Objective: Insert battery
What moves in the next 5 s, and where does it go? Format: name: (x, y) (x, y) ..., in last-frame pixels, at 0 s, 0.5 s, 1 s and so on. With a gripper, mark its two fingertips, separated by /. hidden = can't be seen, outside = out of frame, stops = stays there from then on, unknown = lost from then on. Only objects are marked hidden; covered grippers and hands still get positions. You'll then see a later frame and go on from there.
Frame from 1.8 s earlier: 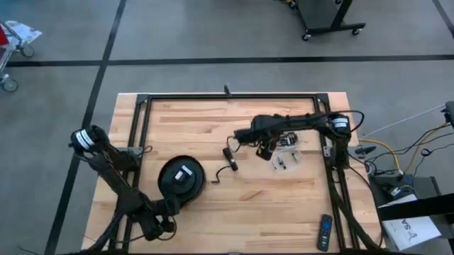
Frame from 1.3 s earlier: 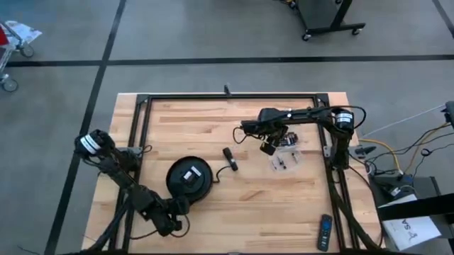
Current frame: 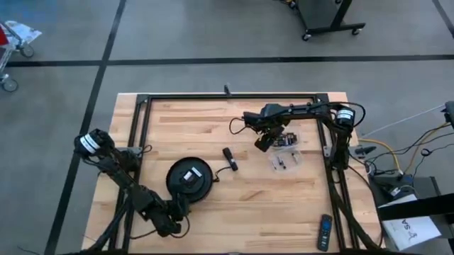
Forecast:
right gripper: (282, 135)/(277, 142) (282, 137)/(279, 143) (281, 137)/(278, 142) (264, 143)/(262, 147) (227, 164)/(226, 169) (201, 180)/(202, 184) (192, 183)/(194, 187) stops

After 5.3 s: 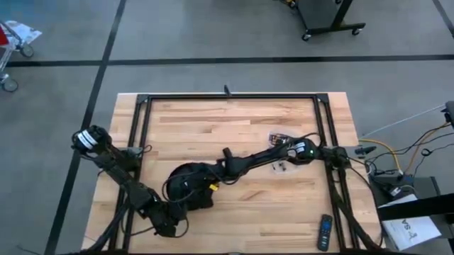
round black wall clock: (189, 186) (191, 185) (192, 186) (190, 184) (189, 183) (187, 183) (190, 189) (190, 190) (186, 188) (181, 186) (178, 178)
left gripper: (179, 199)/(182, 205) (181, 198)/(183, 205) (181, 198)/(183, 205) (180, 197)/(183, 203) (180, 196)/(182, 201) (177, 192)/(181, 198) (178, 193)/(182, 199) (178, 193)/(182, 199) (177, 183)/(177, 193) (175, 171)/(172, 186) (175, 160)/(171, 177)
right gripper: (192, 184)/(193, 188) (193, 184)/(194, 188) (194, 184)/(196, 188) (200, 187)/(196, 195) (205, 189)/(196, 201) (205, 190)/(196, 203) (200, 196)/(196, 202) (199, 196)/(195, 202) (191, 191)/(188, 197) (181, 184)/(180, 192) (180, 176)/(179, 183)

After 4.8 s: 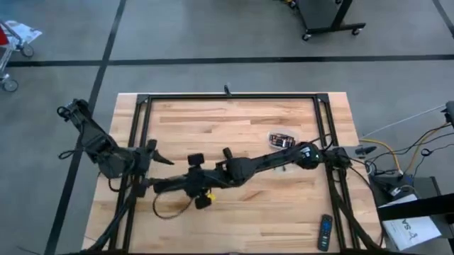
round black wall clock: (177, 184) (180, 169) (176, 164) (170, 162) (166, 161) (168, 162) (167, 163) stops
left gripper: (175, 164)/(169, 181) (175, 154)/(174, 171) (173, 153)/(174, 168) (172, 155)/(174, 168) (171, 157)/(174, 168) (173, 157)/(175, 169) (172, 157)/(175, 169) (172, 158)/(175, 171) (173, 159)/(175, 172) (174, 161)/(176, 173) (181, 163)/(182, 173)
right gripper: (175, 180)/(175, 188) (188, 170)/(184, 175) (189, 163)/(185, 167) (188, 158)/(183, 160) (186, 154)/(181, 155) (181, 160)/(176, 157) (181, 162)/(175, 158) (184, 165)/(176, 159) (187, 161)/(179, 154) (194, 160)/(186, 155) (216, 172)/(211, 175)

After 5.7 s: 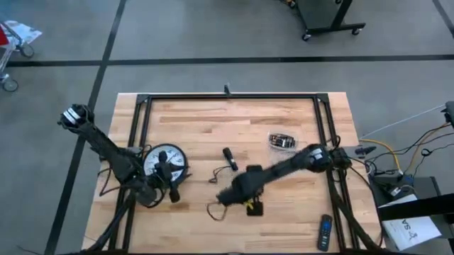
black remote control: (324, 232) (324, 232) (324, 232) (324, 232) hidden hidden hidden (261, 215) hidden hidden hidden
left gripper: (189, 166)/(192, 174) (201, 166)/(204, 176) (213, 166)/(216, 178) (222, 167)/(225, 179) (220, 167)/(223, 180) (219, 168)/(221, 180) (218, 169)/(220, 181) (217, 170)/(219, 183) (217, 172)/(219, 185) (217, 172)/(219, 185) (223, 176)/(223, 186)
right gripper: (245, 188)/(246, 204) (271, 201)/(275, 213) (297, 214)/(304, 223) (315, 223)/(324, 230) (305, 220)/(307, 227) (294, 217)/(290, 224) (276, 213)/(268, 220) (264, 210)/(256, 216) (262, 208)/(256, 216) (261, 205)/(257, 217) (260, 203)/(256, 216)

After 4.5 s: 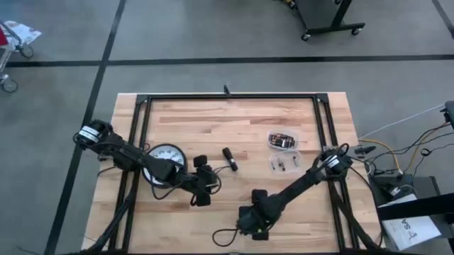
left gripper: (217, 172)/(219, 185) (223, 176)/(223, 186) (220, 187)/(219, 195) (230, 192)/(227, 201) (238, 196)/(234, 206) (238, 197)/(234, 207) (235, 195)/(232, 205) (233, 190)/(231, 198) (240, 200)/(239, 206) (243, 203)/(241, 208) (243, 203)/(241, 208)
right gripper: (261, 205)/(257, 217) (260, 203)/(256, 216) (252, 200)/(248, 215) (246, 201)/(243, 214) (241, 201)/(239, 213) (241, 201)/(239, 213) (242, 200)/(240, 212) (251, 199)/(248, 210) (254, 203)/(251, 213) (251, 204)/(248, 213) (245, 203)/(242, 210)

